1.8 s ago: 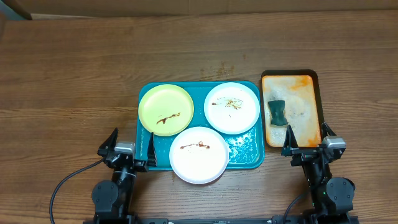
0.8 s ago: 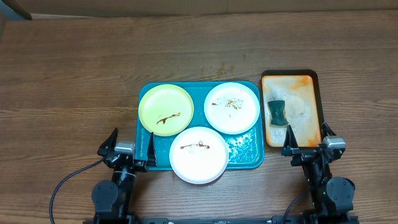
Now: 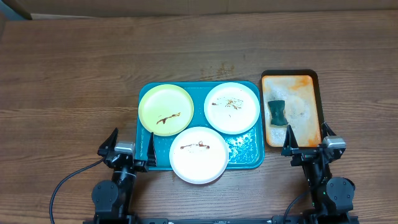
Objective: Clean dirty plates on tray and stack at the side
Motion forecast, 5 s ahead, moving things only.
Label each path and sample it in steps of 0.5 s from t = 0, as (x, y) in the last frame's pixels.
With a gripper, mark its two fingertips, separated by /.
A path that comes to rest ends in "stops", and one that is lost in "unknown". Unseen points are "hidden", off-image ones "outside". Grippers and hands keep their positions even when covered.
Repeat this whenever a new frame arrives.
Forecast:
pinkish white plate: (199, 155) (199, 155) (199, 155) (199, 155) (199, 155) (200, 156) (204, 158) (207, 160) (207, 158) stops
robot's left gripper: (118, 130)/(151, 133) (118, 138)/(151, 139) (120, 142)/(152, 142) (140, 150)/(169, 150) (151, 151)/(178, 151) (165, 161)/(183, 161) (172, 166)/(181, 167) (179, 158)/(179, 158) (179, 152)/(180, 152) stops
robot's right gripper: (289, 127)/(323, 125) (288, 131)/(319, 132) (289, 130)/(322, 133) (279, 118)/(310, 122) (278, 117)/(309, 121) (277, 117)/(309, 121) (277, 117)/(309, 121) (277, 117)/(309, 121) (276, 113)/(304, 114) (274, 108)/(291, 108) (272, 114)/(287, 114)

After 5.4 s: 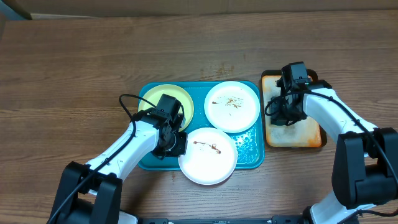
green and yellow sponge: (279, 113) (279, 113) (279, 113) (282, 110) (289, 105) (302, 105) (309, 105) (310, 105) (285, 107) (239, 123) (210, 137)
robot's right gripper: (274, 114)/(285, 115) (278, 116)/(281, 116) (280, 119)/(280, 119) (285, 99)/(285, 99) (292, 106)/(292, 106) (306, 104)/(307, 104) (313, 103)/(313, 103) (313, 103)/(313, 103) (297, 106)/(297, 106) (239, 120)/(239, 120) (203, 141)/(203, 141)

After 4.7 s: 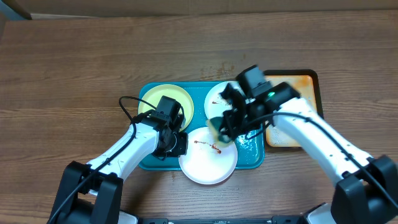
green and yellow sponge: (220, 132) (204, 141) (198, 144) (197, 146) (196, 149) (199, 149) (217, 144) (231, 144) (239, 133) (275, 117) (287, 112)
robot's right gripper: (222, 132)/(222, 132) (199, 146)/(199, 146) (198, 143)/(198, 143) (197, 148)/(197, 148) (196, 150)/(196, 150) (198, 150)/(198, 150) (220, 148)/(220, 148) (234, 148)/(234, 148) (237, 132)/(238, 132) (278, 117)/(278, 117) (292, 110)/(292, 110)

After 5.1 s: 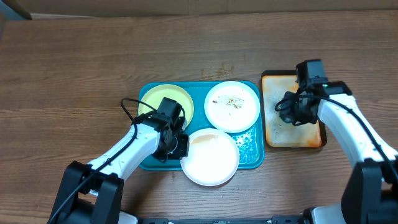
pinkish white plate: (210, 157) (199, 149) (185, 142) (187, 139) (190, 129) (193, 123) (191, 118) (182, 112) (165, 101) (122, 95) (95, 109)
green and yellow sponge: (288, 111) (282, 119) stops
robot's left gripper: (182, 155)/(182, 155) (171, 145)/(171, 145) (157, 139)/(157, 139) (162, 132)/(162, 132) (165, 124)/(165, 124) (171, 117)/(172, 117) (176, 114)/(176, 114) (168, 115)/(168, 115) (133, 102)/(133, 102) (92, 105)/(92, 104) (68, 129)/(68, 129)
robot's right gripper: (290, 113)/(290, 113) (285, 121)/(285, 122) stops

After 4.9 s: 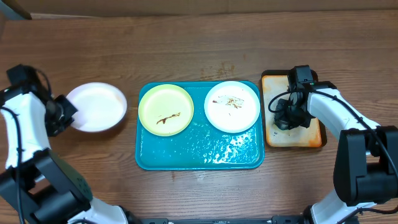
pinkish white plate: (96, 107) (94, 116) (93, 123) stops
yellow plate: (166, 110) (166, 110) (166, 110) (166, 110) (167, 111) (170, 116) (176, 124) (180, 128) (182, 127) (178, 129) (178, 131)
robot's left gripper: (71, 124)/(71, 124) (65, 140)/(76, 128) (97, 97)/(110, 90) (143, 80)/(161, 83) (148, 88)/(164, 92) (150, 100)/(162, 102) (152, 116)/(156, 116) (155, 119)/(157, 119) (157, 124)/(157, 124) (153, 137)/(153, 137) (151, 141)/(151, 141)

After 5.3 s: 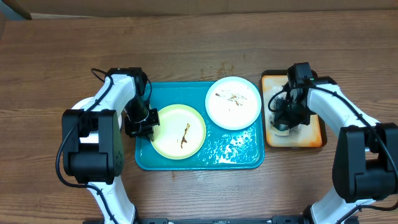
green and yellow sponge: (281, 120) (286, 109) (298, 105) (307, 97) (313, 93) (314, 92) (290, 96) (260, 101) (229, 111) (196, 126) (176, 136)
robot's right gripper: (282, 122)/(282, 122) (288, 104)/(288, 104) (300, 104)/(300, 104) (304, 104)/(305, 104) (311, 101)/(311, 101) (312, 101)/(312, 101) (313, 100)/(313, 100) (290, 99)/(290, 99) (221, 112)/(221, 112) (187, 134)/(187, 134) (181, 138)/(181, 138)

